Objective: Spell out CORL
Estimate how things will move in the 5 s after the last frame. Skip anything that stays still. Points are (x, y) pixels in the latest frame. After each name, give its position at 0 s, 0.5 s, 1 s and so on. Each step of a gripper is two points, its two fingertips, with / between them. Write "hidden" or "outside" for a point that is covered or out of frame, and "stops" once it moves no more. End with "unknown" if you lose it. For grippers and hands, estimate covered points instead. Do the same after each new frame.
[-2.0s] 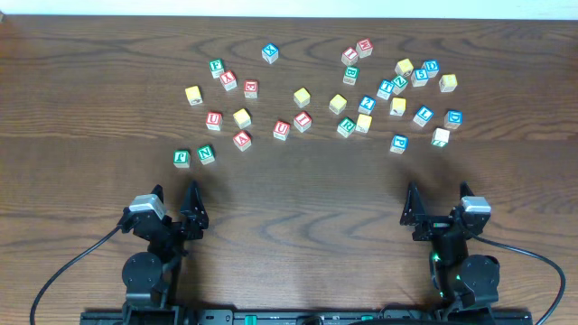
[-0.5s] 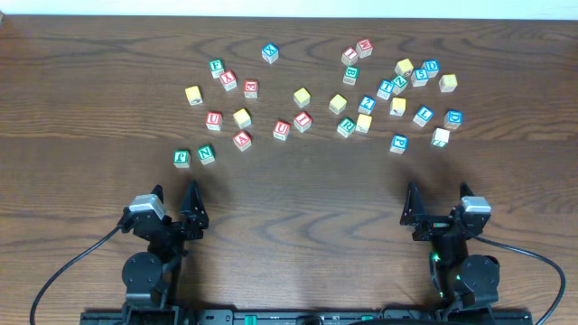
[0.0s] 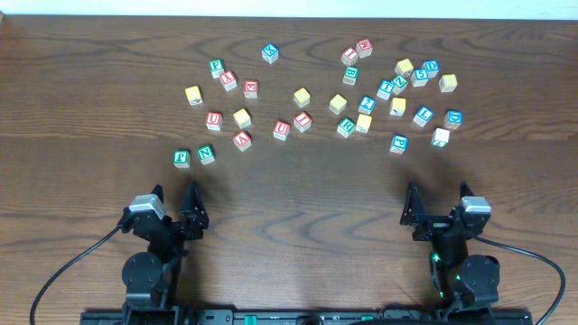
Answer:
robot's left gripper: (161, 187)/(193, 183) (163, 187)/(195, 184) (162, 135)/(197, 128) (180, 118)/(212, 108) (195, 108)/(227, 96) (208, 113)/(246, 93) (224, 123)/(260, 107) (221, 120)/(257, 104) (226, 126)/(261, 112) (233, 123)/(258, 113) (235, 122)/(256, 114)

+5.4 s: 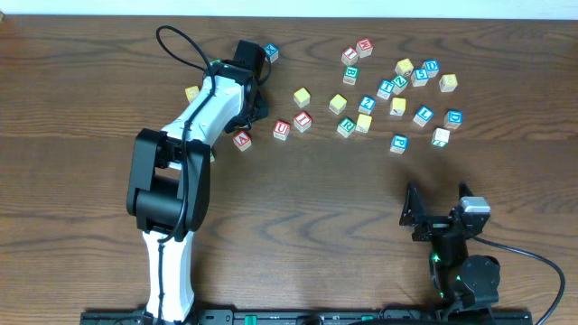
robot's left gripper: (232, 122)/(253, 113) (231, 121)/(251, 112) (233, 121)/(248, 114) (236, 119)/(244, 115) (232, 120)/(242, 117) (220, 121)/(232, 119) (272, 173)/(283, 175) (270, 182)/(281, 182) (265, 187)/(275, 186) (259, 180)/(270, 180) (260, 185)/(271, 185)

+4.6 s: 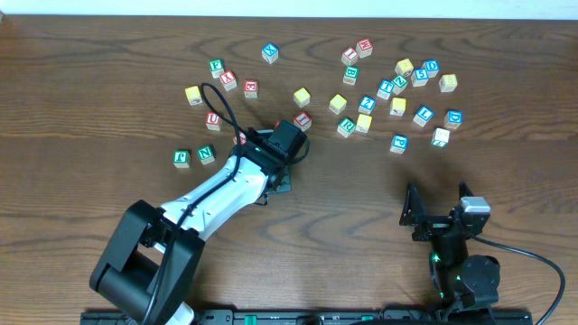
robot's left gripper: (259, 180)/(270, 180) (260, 185)/(271, 185) (260, 185)/(271, 184) (256, 188)/(272, 187) (257, 190)/(278, 191) (259, 163)/(292, 166) (268, 115)/(312, 123) (295, 90)/(337, 90) (284, 95)/(321, 80) (280, 98)/(315, 81) (285, 104)/(319, 87)

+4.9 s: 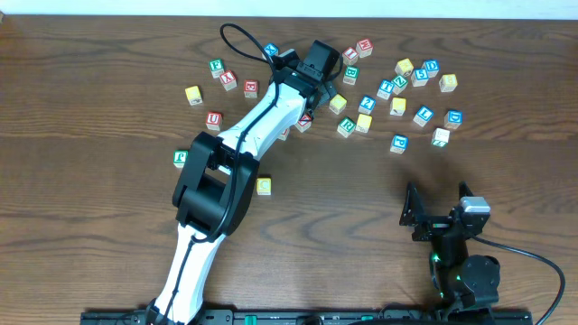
robot's left gripper: (285, 104)/(319, 87) (284, 110)/(317, 94) (286, 109)/(314, 95) (287, 110)/(311, 99) (288, 108)/(308, 100) (280, 110)/(300, 104) (279, 103)/(303, 102) (272, 97)/(296, 97) (277, 96)/(296, 96) (281, 95)/(292, 95) (280, 76)/(291, 77)

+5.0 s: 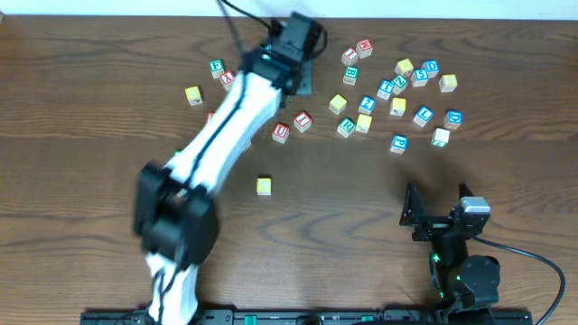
robot's left gripper: (280, 76)/(291, 77) (262, 116)/(275, 117) (299, 177)/(311, 178) (298, 188)/(309, 188) (288, 198)/(299, 198) (273, 186)/(284, 186) stops

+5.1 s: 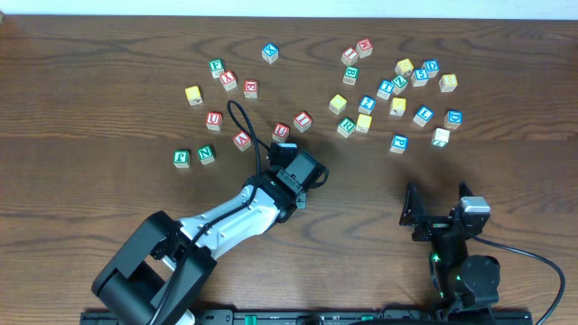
robot's left gripper: (277, 185)/(287, 186) (277, 185)/(287, 186) (277, 185)/(287, 185) (273, 187)/(289, 188) (274, 187)/(288, 188) (274, 186)/(288, 187) (275, 170)/(292, 172) (215, 160)/(251, 163) (143, 169)/(189, 162) (136, 169)/(184, 162) (133, 169)/(186, 162)
robot's right gripper: (412, 184)/(457, 184) (412, 184)/(457, 184) (412, 184)/(457, 184) (412, 184)/(457, 184) (412, 184)/(457, 184) (412, 184)/(457, 184) (412, 184)/(457, 184) (412, 184)/(457, 184) (412, 184)/(457, 184) (412, 184)/(457, 184) (403, 184)/(447, 176)

